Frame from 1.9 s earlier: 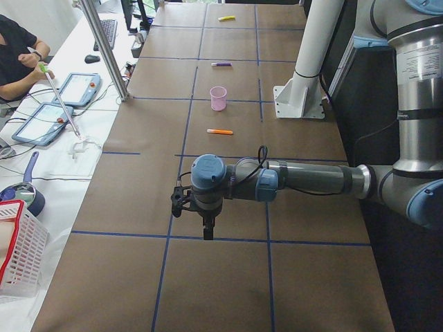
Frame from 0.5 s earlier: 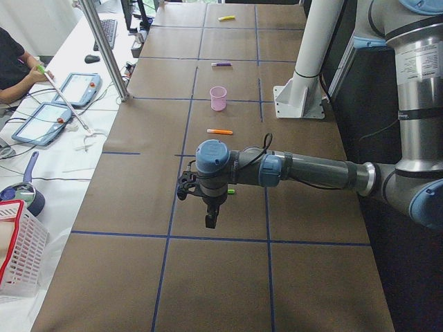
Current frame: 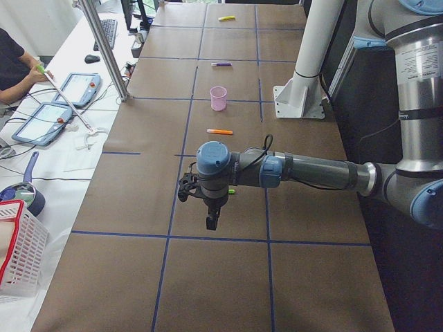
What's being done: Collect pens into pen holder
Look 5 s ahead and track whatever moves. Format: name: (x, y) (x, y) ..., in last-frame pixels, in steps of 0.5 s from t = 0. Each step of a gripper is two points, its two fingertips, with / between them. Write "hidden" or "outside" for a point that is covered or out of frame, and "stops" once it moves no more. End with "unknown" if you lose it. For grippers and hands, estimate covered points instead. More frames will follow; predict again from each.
green pen: (222, 192) (222, 192) (222, 192) (222, 192) (222, 192) (221, 183) (215, 155) (209, 126) (210, 98) (212, 70) (213, 74)
robot's left gripper: (214, 226)/(220, 202) (212, 213)/(217, 191) (209, 199)/(210, 180) (209, 198)/(209, 181) (211, 198)/(212, 182) (212, 195)/(212, 189) (210, 182)/(210, 179) (199, 129)/(200, 126) (205, 85)/(207, 82) (206, 63)/(208, 61) (208, 66)/(210, 65)

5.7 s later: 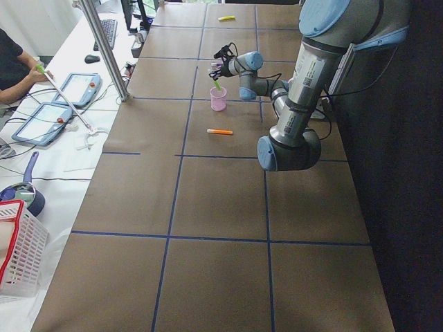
green pen: (216, 83) (217, 89) (218, 95) (219, 99) stops
robot's left gripper: (210, 76)/(212, 74) (209, 79)/(218, 71) (198, 84)/(208, 78) (190, 104)/(199, 95) (192, 120)/(200, 107) (193, 118)/(201, 105) stops
robot's right gripper: outside outside (226, 4)/outside (222, 13)/(220, 8) (226, 17)/(224, 13) (226, 20)/(224, 16) (226, 20)/(224, 17) stops

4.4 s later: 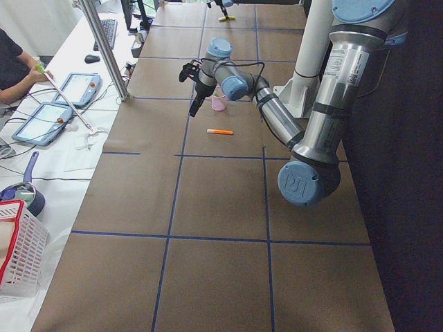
yellow pen: (227, 18) (224, 17) (220, 16) (216, 15) (211, 14) (206, 13) (208, 25) (214, 44) hidden hidden hidden
robot's left gripper: (193, 116)/(201, 103) (192, 116)/(200, 103) (192, 116)/(199, 102) (192, 115)/(200, 101) (193, 118)/(201, 104) (194, 125)/(201, 111) (193, 129)/(200, 115) (192, 131)/(199, 117) stops
robot's right gripper: (227, 20)/(226, 18) (227, 20)/(227, 19) (223, 18)/(223, 17) (214, 15)/(214, 15) (206, 7)/(206, 6) (205, 8)/(204, 7) (204, 26)/(204, 25) (211, 46)/(211, 45) (219, 64)/(219, 63) (221, 75)/(221, 73) (220, 80)/(219, 79)

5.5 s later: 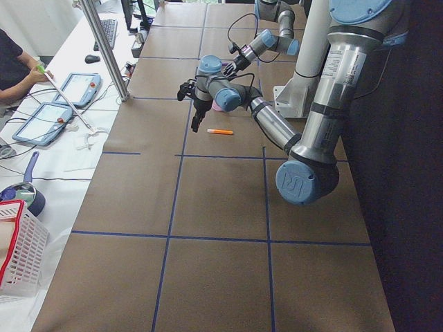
orange pen: (220, 131) (220, 131) (220, 131) (220, 131) (220, 131) (220, 131) (220, 131) (219, 128) (218, 123) (215, 109) (211, 88)
robot's left gripper: (195, 132)/(202, 119) (205, 130)/(211, 117) (214, 136)/(218, 124) (220, 137)/(222, 126) (219, 137)/(222, 127) (217, 137)/(220, 130) (214, 135)/(216, 129) (214, 136)/(215, 131) (213, 131)/(214, 129) (209, 108)/(210, 105) (205, 87)/(206, 85)
robot's right gripper: (219, 83)/(219, 80) (222, 76)/(220, 71) (217, 72)/(216, 66) (213, 60)/(213, 54) (214, 55)/(214, 50) (215, 54)/(215, 49) (215, 54)/(215, 49) (215, 54)/(215, 49) (216, 53)/(216, 48) (214, 49)/(214, 44) (213, 45)/(214, 40)

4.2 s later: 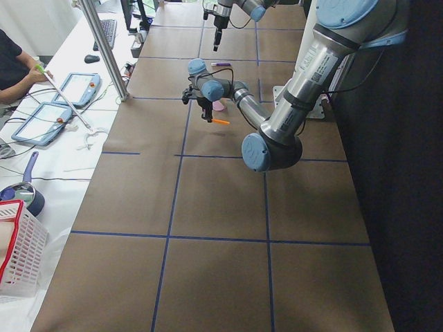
orange pen: (217, 121) (214, 100) (211, 85) (211, 82) (212, 79) (213, 81) (216, 87) (218, 93) hidden hidden hidden
robot's left gripper: (211, 124)/(212, 121) (207, 97)/(208, 95) (203, 81)/(205, 78) (205, 70)/(206, 68) (207, 73)/(209, 71) (208, 79)/(209, 77) (208, 83)/(212, 78) (204, 85)/(212, 74) (197, 98)/(203, 87) (199, 115)/(205, 101) (199, 116)/(204, 101)
robot's right gripper: (215, 52)/(215, 47) (214, 47)/(214, 42) (213, 44)/(213, 39) (214, 42)/(214, 37) (214, 42)/(214, 37) (214, 42)/(214, 37) (214, 42)/(214, 37) (215, 46)/(216, 40) (219, 57)/(219, 50) (219, 64)/(218, 57) (219, 66)/(219, 59)

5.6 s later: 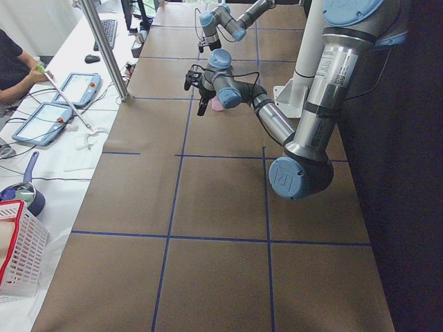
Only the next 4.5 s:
robot's right gripper: (222, 68)/(221, 63) (221, 66)/(221, 65) (219, 64)/(219, 62) (219, 65)/(219, 63) (221, 68)/(221, 67) (222, 76)/(221, 75) (220, 82)/(219, 80) (220, 81)/(219, 80) (219, 82)/(218, 80) (216, 83)/(215, 82)

